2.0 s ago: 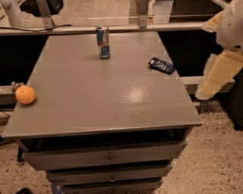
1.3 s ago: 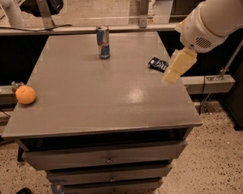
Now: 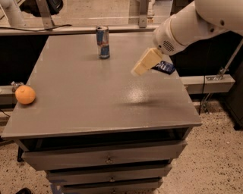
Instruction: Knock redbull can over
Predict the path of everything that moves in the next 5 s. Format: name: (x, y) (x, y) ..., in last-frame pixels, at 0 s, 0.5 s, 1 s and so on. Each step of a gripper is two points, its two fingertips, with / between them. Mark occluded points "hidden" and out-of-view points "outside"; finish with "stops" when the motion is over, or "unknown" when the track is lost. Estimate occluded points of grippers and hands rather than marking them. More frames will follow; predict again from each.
Red Bull can: (103, 42) (103, 42) (103, 42) (103, 42) (103, 42) (103, 42) (106, 39) (106, 34) (102, 27) (104, 37) (105, 47)
robot gripper: (134, 74)/(155, 32) (122, 67)/(147, 34) (112, 59)/(138, 35) (103, 53)/(125, 36) (95, 49)/(112, 36) (93, 45)/(103, 36) (96, 41)/(102, 35) (97, 38)/(102, 31) (93, 32)/(99, 24) (98, 44)/(100, 32) (102, 55)/(102, 41)

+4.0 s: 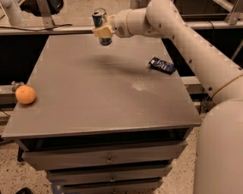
Red Bull can: (102, 27) (104, 37) (105, 47) (106, 54) (106, 56) (104, 59) (99, 63) (93, 64) (88, 61) (93, 65) (94, 66)
robot gripper: (93, 32)/(99, 24) (98, 44)/(100, 32) (102, 55)/(102, 41) (105, 64)/(102, 47) (106, 67)/(101, 49) (107, 70)/(98, 50) (110, 75)/(92, 50) (114, 80)/(87, 48) (117, 81)/(85, 45) (117, 81)/(86, 45) (123, 78)/(101, 41)

